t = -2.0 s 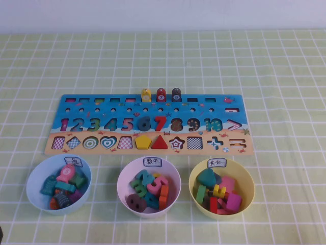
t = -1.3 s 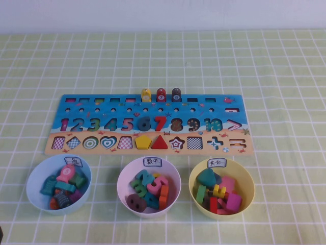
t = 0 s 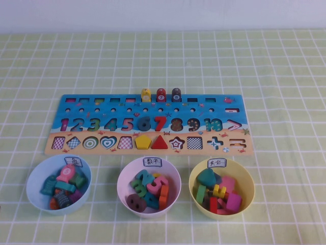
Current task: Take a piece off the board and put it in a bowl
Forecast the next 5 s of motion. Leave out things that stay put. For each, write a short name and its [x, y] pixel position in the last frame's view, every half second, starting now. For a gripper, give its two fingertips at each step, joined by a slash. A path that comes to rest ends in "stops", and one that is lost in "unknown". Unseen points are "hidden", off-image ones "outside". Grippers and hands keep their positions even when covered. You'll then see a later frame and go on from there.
robot's left gripper: outside outside outside [39, 73]/[39, 73] [123, 70]/[123, 70] [130, 73]/[150, 77] [136, 76]/[154, 80] [137, 88]/[154, 92] [135, 84]/[152, 88] [136, 92]/[153, 96] [141, 95]/[149, 97]

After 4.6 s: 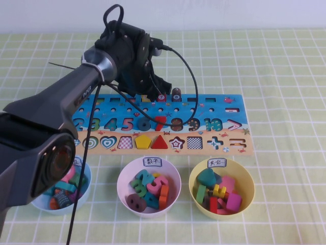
yellow wooden fish piece: [146, 95] [144, 89] [142, 83] [124, 75] hidden hidden hidden hidden [76, 176] stops
robot's left gripper: [137, 94]/[152, 98] [141, 95]/[149, 97] [138, 82]/[146, 84] [125, 54]/[134, 58] [65, 113]/[77, 118] [36, 189]/[49, 192] [50, 187]/[62, 189] [62, 169]/[74, 171] [51, 153]/[75, 158] outside [11, 223]/[11, 223]

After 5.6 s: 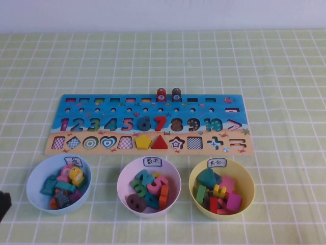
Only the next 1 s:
robot's left gripper: [5, 202]/[5, 202] outside [3, 232]/[3, 232]

